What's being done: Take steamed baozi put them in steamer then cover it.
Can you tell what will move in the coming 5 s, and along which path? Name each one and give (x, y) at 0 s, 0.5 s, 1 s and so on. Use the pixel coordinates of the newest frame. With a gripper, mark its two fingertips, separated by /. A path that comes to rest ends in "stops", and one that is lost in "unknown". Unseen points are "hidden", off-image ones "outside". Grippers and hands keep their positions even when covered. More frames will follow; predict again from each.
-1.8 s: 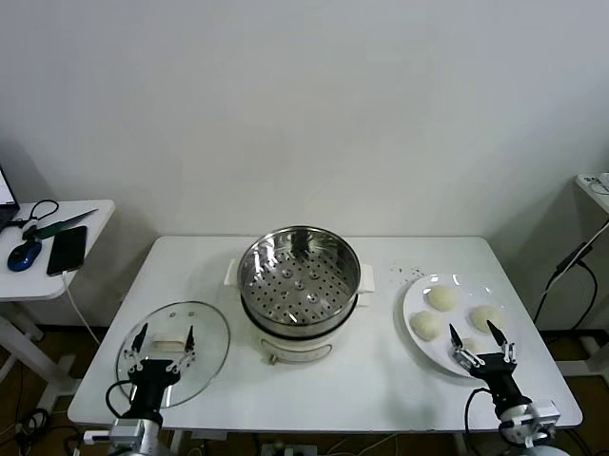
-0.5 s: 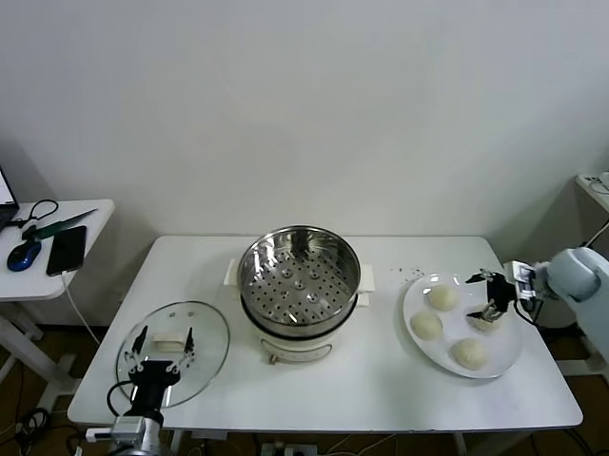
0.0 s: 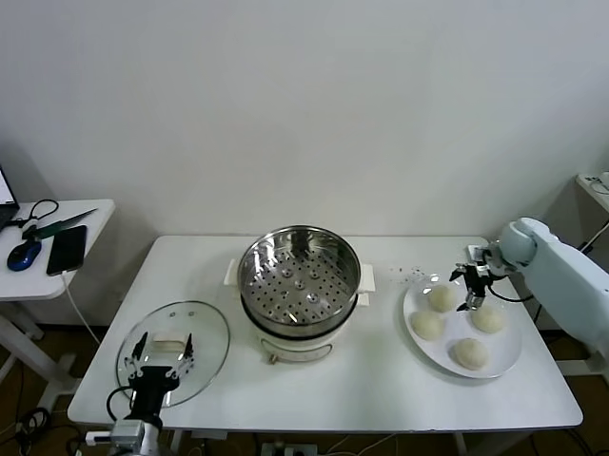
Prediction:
white baozi: (442, 297) (442, 297) (431, 273) (421, 249) (411, 224) (376, 237) (340, 249) (304, 261) stops
robot's left gripper: (146, 333)/(190, 334) (145, 335)/(189, 335) (141, 338)/(184, 338) (140, 340)/(184, 340) (145, 345)/(188, 345) (146, 349)/(190, 349) stops
robot's right gripper: (452, 283)/(458, 312) (442, 285)/(449, 313) (440, 287)/(447, 309) (432, 260)/(442, 282) (384, 203)/(405, 222) (311, 214)/(339, 223) (290, 248)/(318, 249) (288, 260)/(319, 261) (294, 245)/(329, 247) (348, 219)/(377, 242) (417, 263)/(430, 296)

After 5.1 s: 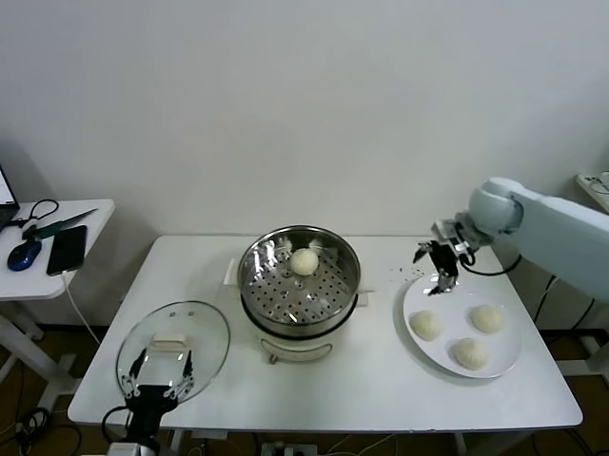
white baozi: (426, 325) (426, 325) (426, 325) (425, 320) (424, 294) (379, 229) (304, 231) (291, 251) (279, 272) (271, 284) (271, 284)
robot's left gripper: (145, 350)/(190, 351) (145, 353)/(190, 354) (145, 354)/(189, 355) (145, 356)/(189, 357) (147, 357)/(191, 358) (155, 356)/(200, 359) (156, 351)/(201, 353) stops
robot's right gripper: (422, 275)/(434, 307) (432, 307)/(440, 339) (427, 313)/(434, 344) (426, 313)/(431, 339) (423, 274)/(427, 299) (368, 216)/(372, 242) (300, 228)/(304, 254) (276, 260)/(280, 285) (273, 270)/(278, 298) (281, 258)/(288, 290) (349, 245)/(359, 278)

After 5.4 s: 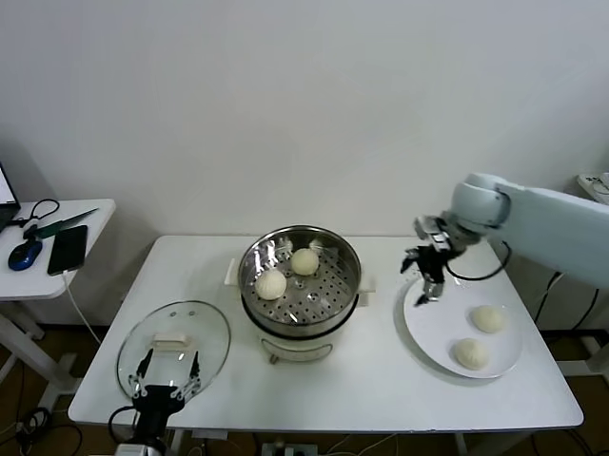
white baozi: (470, 353) (470, 353) (470, 353) (470, 352) (459, 316) (408, 262) (343, 258) (309, 294) (302, 309) stops
robot's left gripper: (152, 349)/(196, 351) (153, 353)/(197, 356) (155, 356)/(198, 359) (156, 356)/(199, 359) (157, 357)/(200, 360) (160, 355)/(204, 359) (161, 356)/(205, 360) (156, 359)/(200, 362) (156, 361)/(200, 364) (153, 361)/(197, 364) (152, 354)/(197, 356)
robot's right gripper: (414, 281)/(426, 315) (457, 322)/(470, 357) (469, 337)/(482, 372) (468, 340)/(479, 368) (454, 306)/(471, 332) (394, 238)/(421, 254) (317, 253)/(348, 258) (291, 297)/(322, 297) (284, 313)/(319, 310) (287, 287)/(325, 288) (348, 229)/(378, 251)

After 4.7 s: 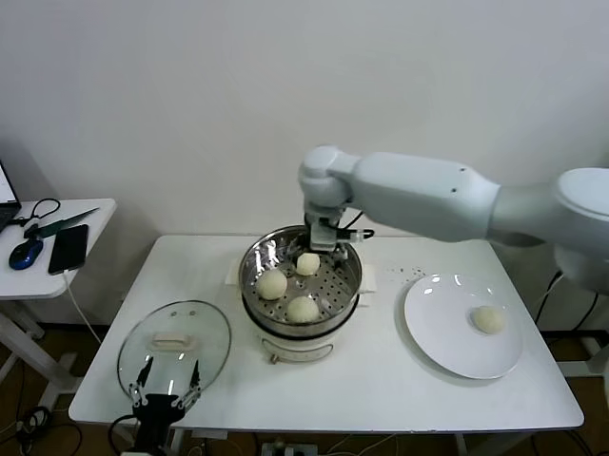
white baozi: (487, 318) (487, 318) (487, 318) (487, 318) (485, 314) (478, 302) (471, 291) (405, 259) (349, 238) (334, 266) (331, 280)
robot's left gripper: (153, 358)/(197, 361) (153, 355)/(197, 357) (152, 357)/(197, 359) (151, 361)/(196, 363) (151, 361)/(196, 363) (152, 361)/(197, 364) (157, 360)/(201, 363) (166, 356)/(210, 361) stops
robot's right gripper: (303, 260)/(340, 266) (386, 228)/(409, 256) (453, 264)/(466, 296) (482, 293)/(493, 324) (485, 304)/(496, 335) (486, 309)/(494, 334) (467, 280)/(473, 303) (400, 221)/(404, 245) (345, 231)/(350, 255) (330, 259)/(336, 282) (333, 272)/(340, 295)

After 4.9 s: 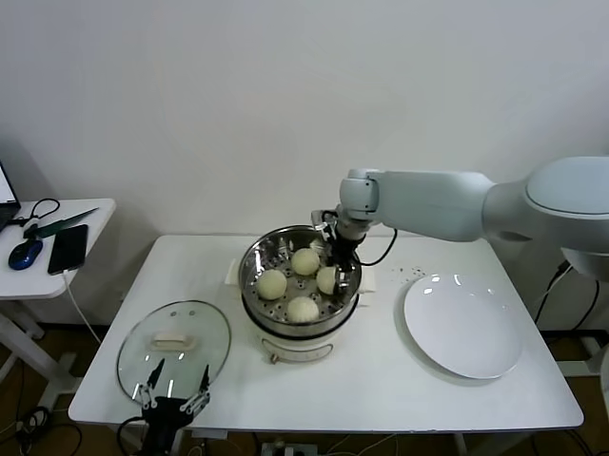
robot's left gripper: (164, 359)/(207, 365) (164, 358)/(207, 363) (164, 357)/(207, 363) (156, 349)/(200, 353) (153, 335)/(198, 339) (145, 327)/(190, 337) (156, 316)/(183, 341) (162, 326)/(173, 352) (166, 316)/(173, 340) (167, 308)/(173, 329) (170, 315)/(172, 322)
robot's right gripper: (332, 271)/(338, 295) (334, 267)/(342, 296) (332, 252)/(340, 282) (337, 230)/(339, 263) (367, 211)/(353, 241) (405, 222)/(380, 244) (443, 262)/(413, 274) (455, 287)/(424, 297) (452, 293)/(421, 303) (448, 300)/(418, 311) (445, 303)/(415, 314)

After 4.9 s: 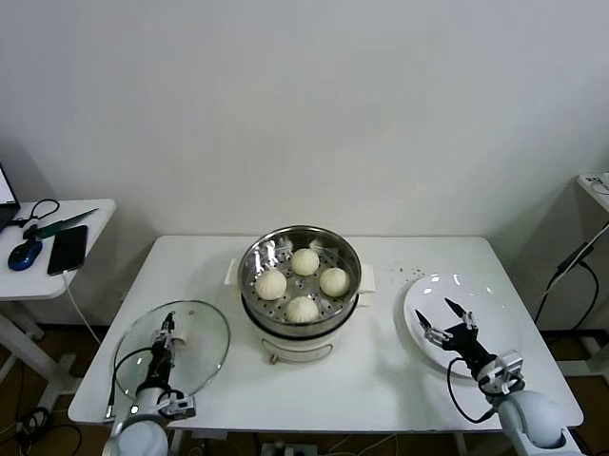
glass lid with white handle: (171, 352) (167, 350) (150, 323) (152, 296) (222, 276) (275, 273) (301, 274) stops
robot's left gripper: (170, 313)/(173, 323) (168, 315)/(169, 317) (132, 297)/(134, 299) (142, 253)/(143, 255) (219, 233)/(219, 236) (279, 226)/(279, 229) (302, 235)/(302, 238) (299, 235)/(300, 237) (300, 236)/(300, 238) (299, 238)/(299, 240) (292, 233)/(294, 250)
robot's right gripper: (445, 303)/(415, 314) (446, 303)/(416, 314) (450, 298)/(420, 309) (447, 291)/(418, 303) (450, 288)/(421, 301) (452, 290)/(423, 302) stops

